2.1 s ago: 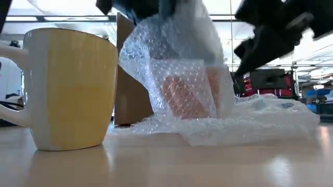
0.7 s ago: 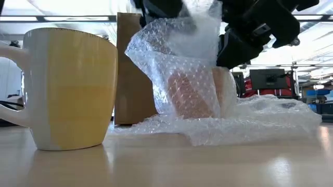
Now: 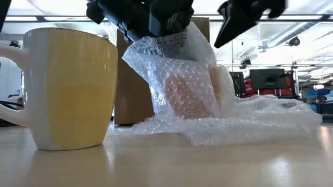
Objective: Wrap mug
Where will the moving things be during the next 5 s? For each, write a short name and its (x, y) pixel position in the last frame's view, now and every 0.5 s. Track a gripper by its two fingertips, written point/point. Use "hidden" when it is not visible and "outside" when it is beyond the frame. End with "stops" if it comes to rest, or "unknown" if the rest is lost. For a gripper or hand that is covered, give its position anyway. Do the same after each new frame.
pink mug: (200, 95) (201, 95) (201, 95) (202, 95) (204, 94) (206, 94) (207, 94) (207, 94) (207, 94) (208, 94) (210, 94)
bubble wrap sheet: (183, 73) (183, 72) (184, 72) (186, 72) (192, 75) (199, 79) (203, 82) (204, 84) (205, 86) (206, 86) (207, 86)
left gripper: (181, 68)/(169, 66) (180, 61)/(165, 60) (172, 55)/(155, 54) (144, 53)/(130, 52) (161, 60)/(142, 60) (177, 67)/(153, 67) (188, 71)/(160, 72) (191, 69)/(160, 73) (194, 66)/(159, 73) (195, 58)/(157, 67) (195, 41)/(153, 51)
right gripper: (217, 48)/(214, 45) (218, 62)/(215, 59) (219, 74)/(215, 71) (218, 71)/(215, 68) (215, 57)/(212, 53) (212, 42)/(208, 38) (211, 37)/(208, 33) (214, 45)/(210, 41) (216, 52)/(213, 49) (218, 60)/(214, 57) (218, 68)/(213, 65)

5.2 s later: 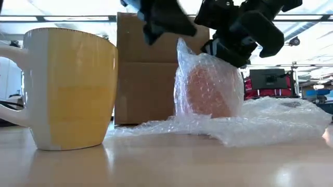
left gripper: (195, 34)/(151, 44) (191, 54)/(152, 60) (187, 68)/(154, 73) (184, 71)/(155, 77) (181, 73)/(153, 79) (185, 33)/(143, 54) (198, 65)/(151, 75) (199, 64)/(151, 75) (197, 61)/(149, 72) (193, 63)/(147, 73) (190, 65)/(145, 73)
right gripper: (219, 72)/(212, 68) (219, 72)/(212, 68) (219, 72)/(212, 68) (212, 65)/(207, 62) (210, 69)/(206, 64) (213, 71)/(208, 66) (213, 74)/(208, 70) (207, 50)/(204, 47) (205, 59)/(201, 55) (199, 62)/(195, 58) (195, 64)/(191, 60)

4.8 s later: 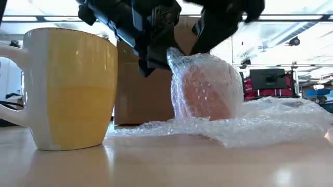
left gripper: (190, 69)/(147, 77) (190, 59)/(142, 66) (192, 57)/(144, 67) (194, 56)/(147, 69) (196, 58)/(148, 71) (195, 58)/(148, 71) (189, 57)/(144, 68) (181, 62)/(138, 67) (187, 65)/(141, 69) (191, 60)/(146, 66) (183, 53)/(141, 60)
right gripper: (191, 59)/(188, 56) (200, 72)/(195, 68) (203, 61)/(198, 57) (206, 49)/(202, 46) (208, 67)/(203, 63) (205, 58)/(201, 54) (204, 68)/(199, 64) (203, 77)/(198, 73) (209, 75)/(204, 71) (208, 67)/(204, 63) (207, 58)/(202, 54)

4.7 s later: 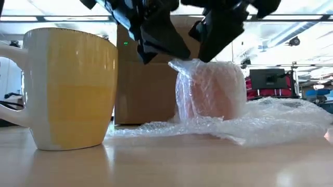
pink mug: (214, 92) (214, 92) (214, 92) (214, 93) (215, 93) (215, 94) (221, 27) hidden (177, 1) hidden hidden
bubble wrap sheet: (210, 91) (210, 91) (210, 90) (210, 90) (211, 87) (211, 87) (221, 26) hidden (177, 1) hidden hidden
left gripper: (190, 57)/(146, 64) (178, 50)/(138, 58) (167, 43)/(130, 51) (164, 42)/(128, 50) (163, 44)/(127, 50) (163, 44)/(127, 50) (163, 36)/(126, 46) (160, 25)/(123, 36) (153, 31)/(121, 37) (149, 37)/(125, 40) (146, 44)/(129, 43)
right gripper: (205, 62)/(200, 59) (208, 54)/(204, 50) (211, 46)/(207, 42) (225, 40)/(218, 30) (233, 85)/(216, 61) (228, 106)/(209, 83) (235, 22)/(212, 10) outside outside outside outside

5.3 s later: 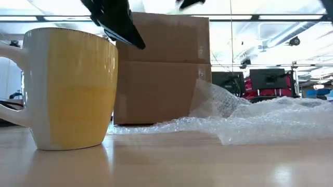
cardboard box: (162, 69) (159, 70) (156, 71) stops
left gripper: (144, 48)/(131, 45) (144, 60)/(135, 58) (144, 73)/(138, 71) (147, 66)/(142, 65) (148, 66)/(143, 66) (152, 63)/(135, 64) (156, 60)/(127, 63) (158, 59)/(124, 62) stops
right gripper: (181, 10)/(176, 2) (207, 9)/(203, 4) (232, 8)/(229, 5) (253, 88)/(247, 86) (248, 117)/(246, 113) (235, 111)/(232, 107) (221, 104)/(218, 101) (215, 100)/(212, 97) (213, 97)/(210, 94) (211, 94)/(208, 91) (211, 112)/(217, 109)

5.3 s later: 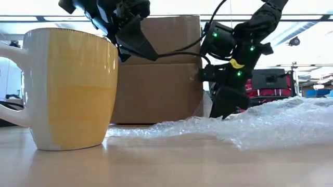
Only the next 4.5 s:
bubble wrap sheet: (242, 123) (242, 123) (242, 123) (243, 121) (241, 108) (233, 92) (233, 91) (235, 87) (237, 78) (243, 68)
left gripper: (157, 59)/(123, 62) (157, 59)/(123, 62) (157, 60)/(123, 62) (157, 60)/(123, 62) (158, 57)/(124, 62) (166, 53)/(129, 62) (181, 70)/(147, 72) (206, 66)/(195, 65) (207, 39)/(198, 38) (202, 20)/(194, 19)
right gripper: (211, 123)/(222, 119) (213, 122)/(218, 119) (215, 122)/(214, 119) (215, 111)/(213, 108) (218, 72)/(216, 69) (224, 33)/(221, 29) (225, 28)/(222, 25) (229, 21)/(226, 18) (248, 16)/(244, 13) (259, 17)/(256, 14)

